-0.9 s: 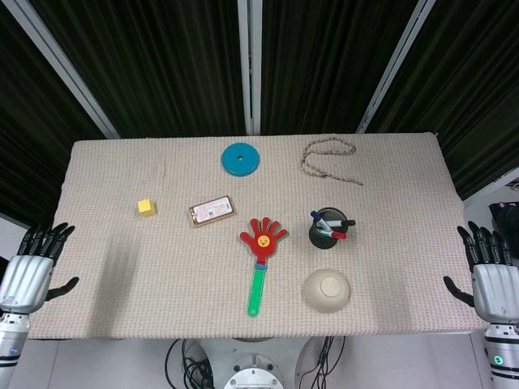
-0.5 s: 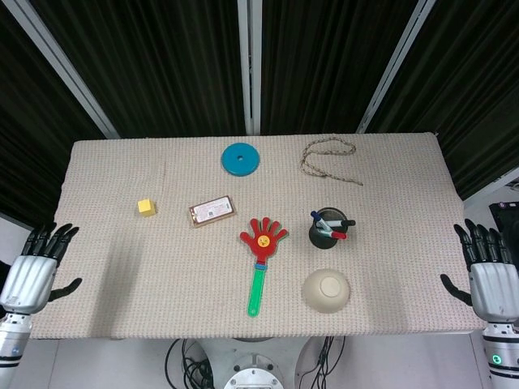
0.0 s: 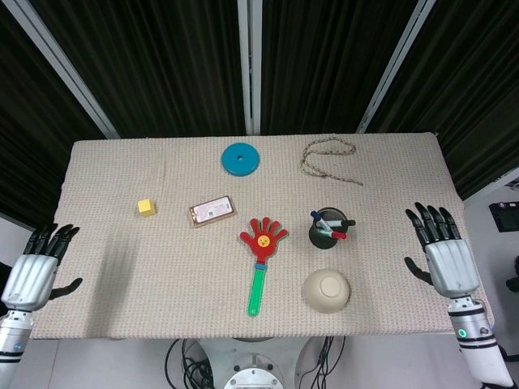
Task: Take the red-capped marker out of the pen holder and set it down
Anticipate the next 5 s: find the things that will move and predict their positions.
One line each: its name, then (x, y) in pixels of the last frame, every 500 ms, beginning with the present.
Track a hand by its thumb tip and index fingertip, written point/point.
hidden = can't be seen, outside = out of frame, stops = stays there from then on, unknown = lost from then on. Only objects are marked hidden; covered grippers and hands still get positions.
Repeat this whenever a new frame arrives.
red-capped marker: (331, 233) (331, 233) (331, 233) (331, 233) (331, 233) (332, 233) (335, 224) (371, 223) (380, 239) (362, 264) (365, 264)
right robot hand: (406, 258)/(407, 210) (359, 251)/(349, 209) (345, 246)/(343, 220) (341, 241)/(337, 223) (341, 240)/(338, 228) (341, 239)/(339, 228) (348, 234)/(345, 224) (382, 234)/(381, 224) (396, 241)/(395, 231) (405, 258)/(407, 231) (435, 267)/(444, 216)

